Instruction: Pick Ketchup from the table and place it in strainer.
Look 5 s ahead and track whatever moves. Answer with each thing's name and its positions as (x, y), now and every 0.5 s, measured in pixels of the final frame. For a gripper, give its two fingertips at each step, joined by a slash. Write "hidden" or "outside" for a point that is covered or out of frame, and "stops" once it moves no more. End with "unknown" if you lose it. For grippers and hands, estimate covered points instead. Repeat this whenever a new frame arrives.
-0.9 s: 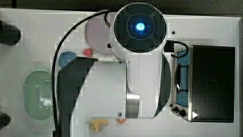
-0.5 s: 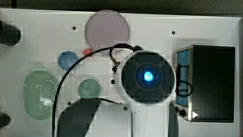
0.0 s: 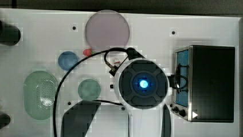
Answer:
red ketchup bottle: (119, 76) (119, 76) (119, 76) (119, 76) (119, 76) (120, 75) (115, 75) (90, 79) (66, 82) (41, 89) (32, 91)
robot gripper: (120, 83)/(149, 74) (116, 83)/(141, 78) (112, 82)/(133, 79) (112, 79)/(129, 76) (113, 78)/(128, 76) (114, 77)/(127, 75) (109, 77)/(120, 76) (84, 82)/(96, 81) (59, 86)/(72, 86) (34, 93)/(47, 93) (26, 97)/(38, 98)

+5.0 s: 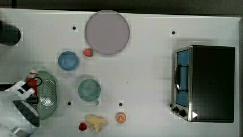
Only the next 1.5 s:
red ketchup bottle: (32, 91) (44, 94) (46, 93) (46, 93)
robot gripper: (25, 98)/(38, 98) (36, 97)/(53, 98) (26, 87)/(49, 89) (64, 69)/(93, 65)

